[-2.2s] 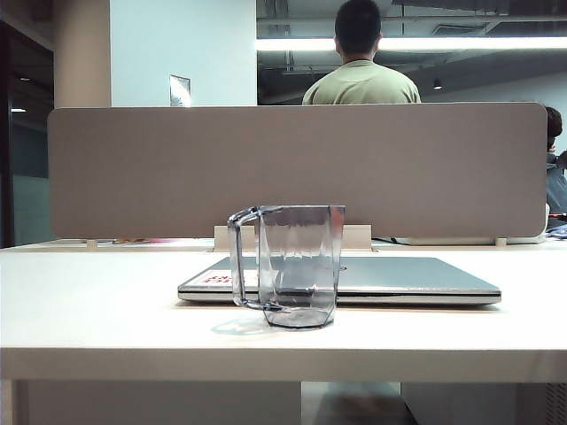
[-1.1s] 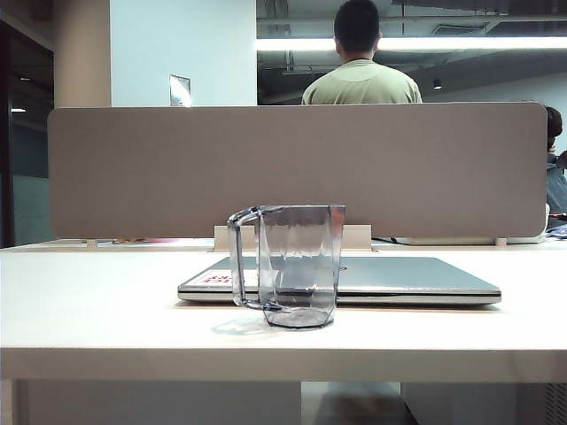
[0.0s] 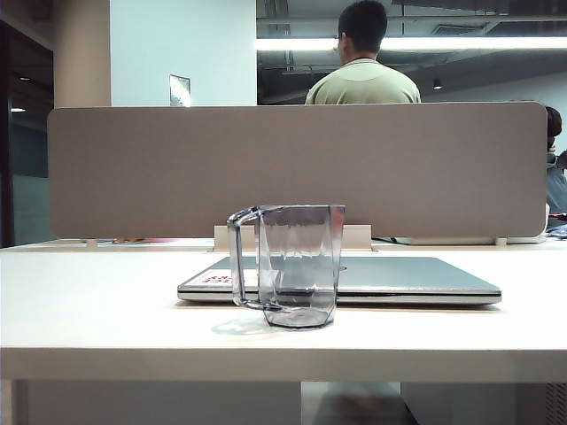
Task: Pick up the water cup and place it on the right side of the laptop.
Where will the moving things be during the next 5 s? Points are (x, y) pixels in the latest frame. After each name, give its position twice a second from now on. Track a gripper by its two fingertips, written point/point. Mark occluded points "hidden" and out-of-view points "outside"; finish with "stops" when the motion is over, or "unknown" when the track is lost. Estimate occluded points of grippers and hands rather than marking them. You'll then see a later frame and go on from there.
robot's right gripper: outside outside (484, 82)/(484, 82) (367, 142)/(368, 142) (277, 203)/(277, 203) (218, 240)/(230, 241) (235, 258)/(263, 257) (234, 262)/(261, 262) (241, 258)/(267, 258) (244, 243)/(258, 244) (248, 231)/(251, 231)

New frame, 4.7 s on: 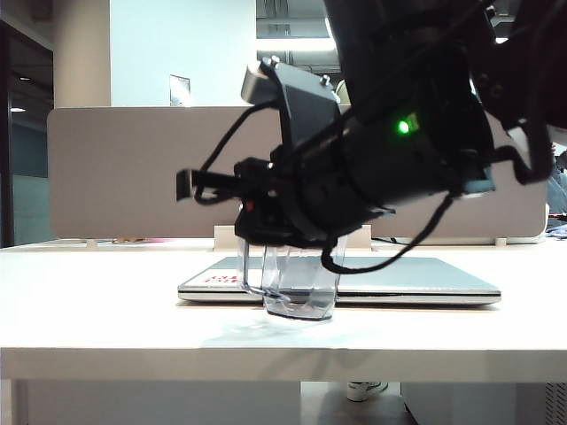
clear water cup with handle: (299, 255) (287, 258) (401, 182) (523, 156) (552, 191) (552, 227) (552, 243) (550, 250) (546, 244) (550, 247) (555, 249)
robot's right gripper: (248, 236)/(252, 236) (241, 232)/(243, 231) (349, 156)/(351, 156) (472, 129)/(474, 129) (549, 154)/(551, 154) (511, 206)/(512, 207) (532, 224)/(533, 224) (527, 247)/(528, 247) (535, 276)/(540, 277) (541, 292)/(546, 292) (541, 290)/(545, 291)

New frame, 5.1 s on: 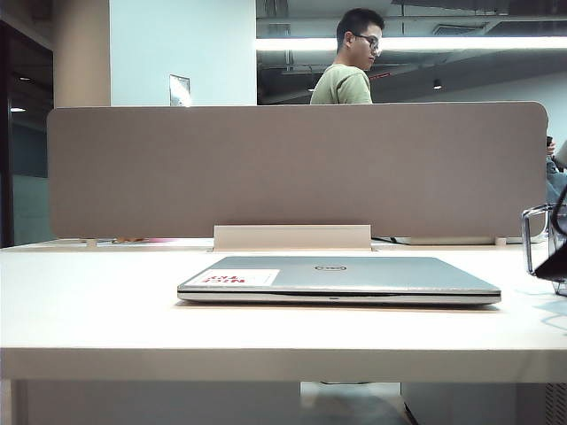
robot's right gripper: (541, 279)/(542, 279) outside outside outside outside outside outside (562, 217)/(562, 217) (538, 213)/(542, 213) (532, 204)/(540, 204) (554, 210)/(562, 210)

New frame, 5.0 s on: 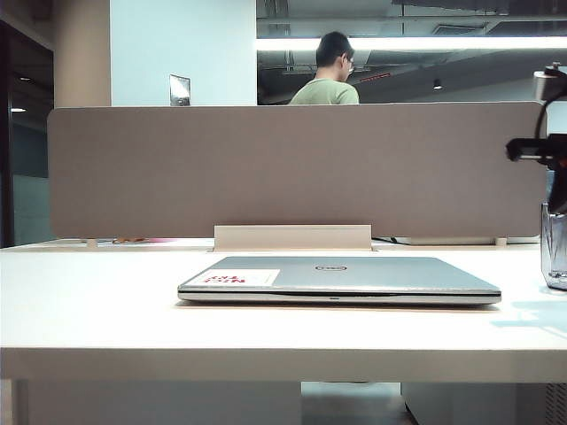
robot's right gripper: (558, 213)/outside (563, 245)/outside (533, 268)/(543, 268) (538, 263)/(539, 263) (560, 255)/(561, 255) outside outside outside outside stops

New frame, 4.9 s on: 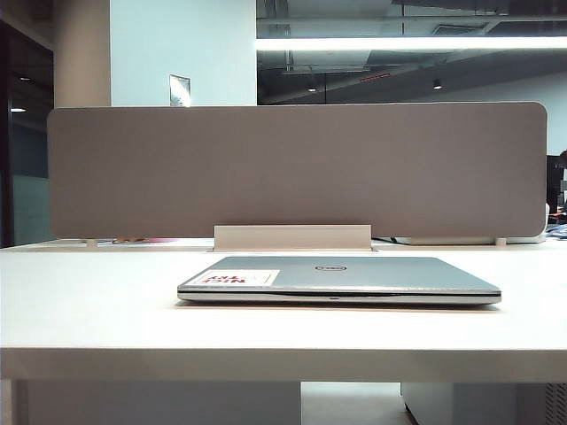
clear water cup with handle: hidden hidden hidden hidden hidden hidden (564, 246) (539, 248) (539, 250) (538, 251) (531, 252)

